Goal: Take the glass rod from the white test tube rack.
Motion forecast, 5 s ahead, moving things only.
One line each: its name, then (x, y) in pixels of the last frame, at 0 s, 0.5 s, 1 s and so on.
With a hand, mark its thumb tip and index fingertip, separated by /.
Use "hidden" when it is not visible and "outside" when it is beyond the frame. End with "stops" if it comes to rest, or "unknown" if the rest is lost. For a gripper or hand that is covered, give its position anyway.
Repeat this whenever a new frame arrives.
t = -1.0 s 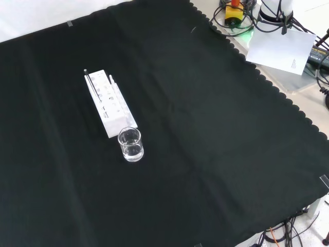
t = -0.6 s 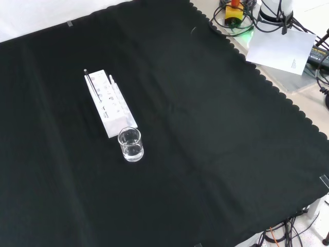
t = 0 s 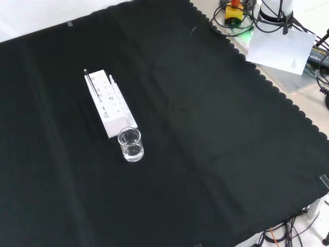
five-fingered robot hand: outside outside outside (129, 8)/(84, 0) (122, 14)/(77, 2) (114, 22)/(68, 6) (108, 43)/(63, 31) (106, 59)/(63, 51) (104, 67)/(63, 60) (99, 74)/(62, 69) (98, 75)/(70, 75)

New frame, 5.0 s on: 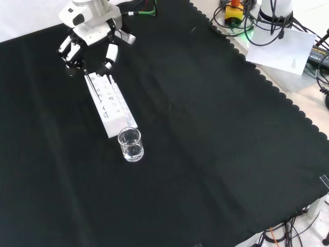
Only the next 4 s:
glass rod: (98, 97) (98, 97) (100, 96) (99, 96) (98, 96) (99, 92) (97, 79) (96, 70) (97, 63)
five-fingered robot hand: (98, 75)/(70, 75) (98, 76)/(80, 77) (95, 78)/(86, 79) (94, 79)/(85, 80) (93, 77)/(84, 79) (97, 73)/(88, 76) (97, 55)/(88, 58) (101, 42)/(92, 43) (104, 33)/(95, 34)

